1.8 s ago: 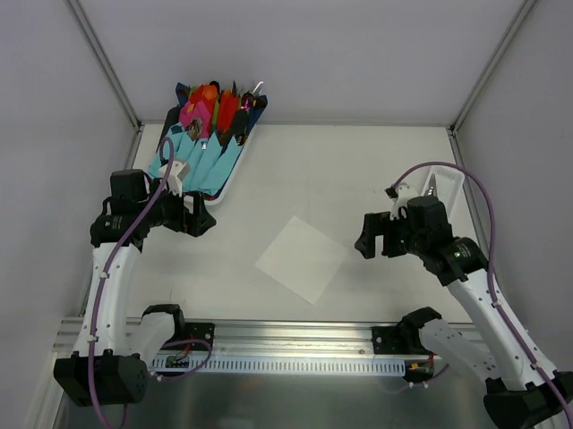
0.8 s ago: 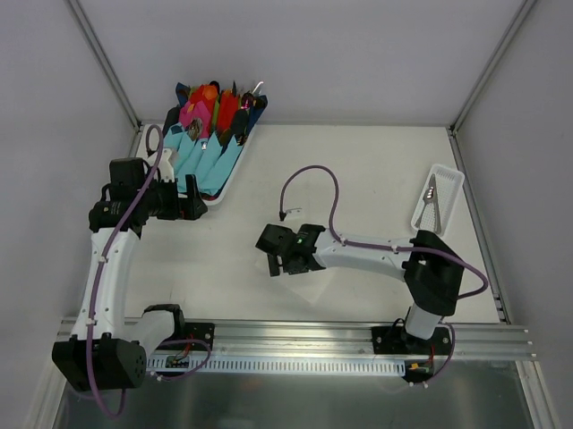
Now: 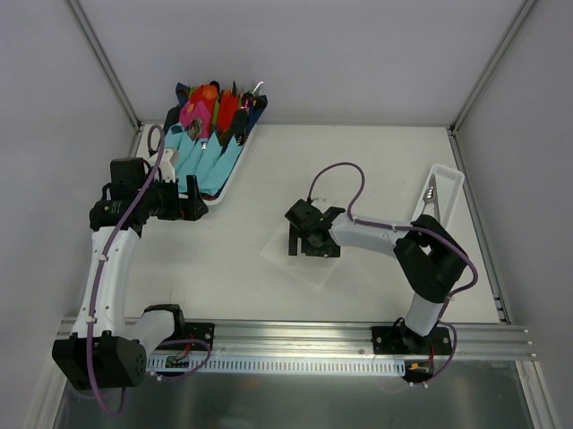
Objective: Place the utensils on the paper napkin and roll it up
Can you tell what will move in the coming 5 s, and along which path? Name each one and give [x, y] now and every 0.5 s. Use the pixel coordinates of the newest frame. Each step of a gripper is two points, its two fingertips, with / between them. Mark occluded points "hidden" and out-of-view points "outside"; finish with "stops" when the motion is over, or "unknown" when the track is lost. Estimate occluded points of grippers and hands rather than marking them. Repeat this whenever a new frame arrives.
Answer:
white paper napkin: [307, 248] [314, 234] stops
robot's left gripper: [178, 206]/[207, 208] [179, 207]/[208, 209] [180, 207]/[209, 209] [179, 199]/[208, 203] [186, 197]/[213, 201] [193, 201]/[218, 204] [196, 203]/[219, 205] stops
robot's right gripper: [298, 253]/[326, 254] [306, 239]/[333, 242] [305, 238]/[333, 240] [322, 192]/[352, 196] [440, 181]/[455, 190] [436, 207]/[443, 210] [435, 206]/[444, 209] [435, 209]/[442, 211] [440, 211]/[440, 211] [443, 205]/[443, 205] [444, 204]/[444, 204]

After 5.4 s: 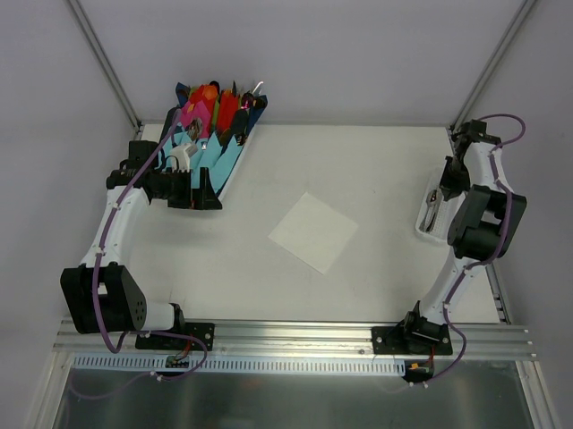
metal knife: [438, 203] [437, 203] [436, 203] [439, 200] [448, 191] [388, 199] [320, 215] [315, 217] stops
robot's right gripper: [448, 200]/[448, 200] [435, 208]/[442, 210] [433, 212]/[438, 214] [436, 213]/[436, 213] [447, 199]/[448, 199] [377, 190]/[377, 190] [323, 221]/[323, 221] [322, 225]/[322, 225] [313, 222]/[313, 222] stops

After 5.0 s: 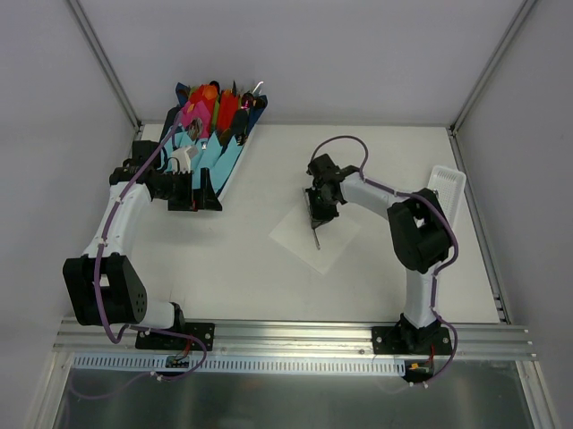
robot's right gripper: [314, 226]/[314, 226] [314, 225]/[318, 225] [319, 220]/[323, 219] [317, 220]/[323, 220] [315, 220]/[322, 219] [315, 221]/[319, 221] [317, 220]/[319, 220] [318, 220]/[320, 220] [317, 220]/[319, 220] [313, 221]/[323, 220] [417, 167]/[425, 171]

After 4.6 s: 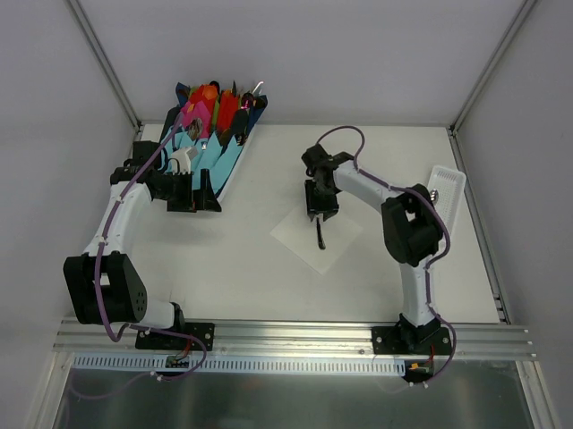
metal spoon: [428, 210] [428, 210] [428, 210] [428, 210] [430, 209] [406, 208] [342, 211] [313, 214] [311, 218] stops
robot's right gripper: [314, 218]/[325, 218] [432, 175]/[439, 178] [434, 207]/[440, 210] [425, 212]/[430, 216] [428, 214]/[428, 214] [428, 183]/[428, 183] [326, 214]/[326, 214] [311, 214]/[311, 214] [313, 218]/[313, 218] [315, 223]/[316, 223] [314, 223]/[316, 223]

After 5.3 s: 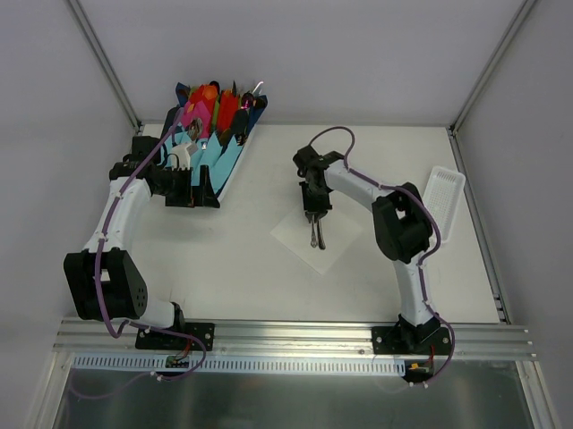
white paper napkin: [316, 232] [316, 232] [314, 232] [311, 232] [310, 231] [310, 231] [310, 231] [307, 243] stops
metal knife: [319, 217] [319, 217] [318, 217] [315, 217] [315, 217] [315, 217] [315, 217] [313, 231] stops
metal spoon: [312, 222] [312, 222] [311, 221] [308, 221] [307, 221] [307, 221] [307, 221] [305, 235] [304, 240] hidden hidden
robot's left gripper: [195, 204]/[219, 204] [204, 203]/[225, 207] [254, 224]/[261, 236] [294, 260]/[293, 272] [301, 270]/[299, 278] [307, 271]/[305, 277] [309, 273]/[309, 273] [307, 293]/[307, 293] [316, 273]/[316, 273] [313, 252]/[313, 252] [313, 247]/[313, 247]
robot's right gripper: [312, 220]/[315, 220] [344, 206]/[345, 206] [341, 235]/[341, 235] [335, 238]/[335, 238] [336, 216]/[340, 217] [346, 227]/[349, 229] [348, 227]/[352, 229] [350, 231]/[353, 233] [349, 234]/[352, 236] [345, 242]/[348, 243] [325, 254]/[328, 255]

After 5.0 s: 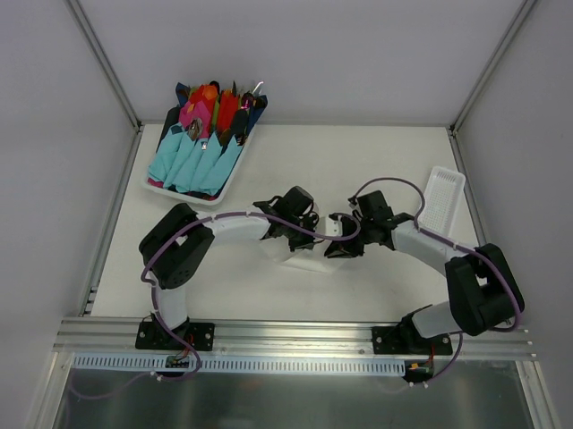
robot's left gripper: [313, 247]/[313, 247] [312, 244]/[312, 244] [311, 242]/[311, 243] [307, 224]/[309, 228] [305, 256]/[307, 257] [301, 254]/[302, 255] [299, 251]/[300, 252] [299, 253]/[299, 253] [300, 253]/[300, 253] [300, 253]/[300, 253] [300, 243]/[301, 244]
robot's right gripper: [325, 254]/[328, 255] [314, 256]/[316, 256] [314, 261]/[315, 262] [314, 261]/[315, 262] [314, 261]/[315, 262] [315, 261]/[316, 262] [317, 261]/[318, 261] [320, 260]/[321, 260] [316, 251]/[318, 252] [315, 259]/[317, 259] [315, 259]/[316, 259]

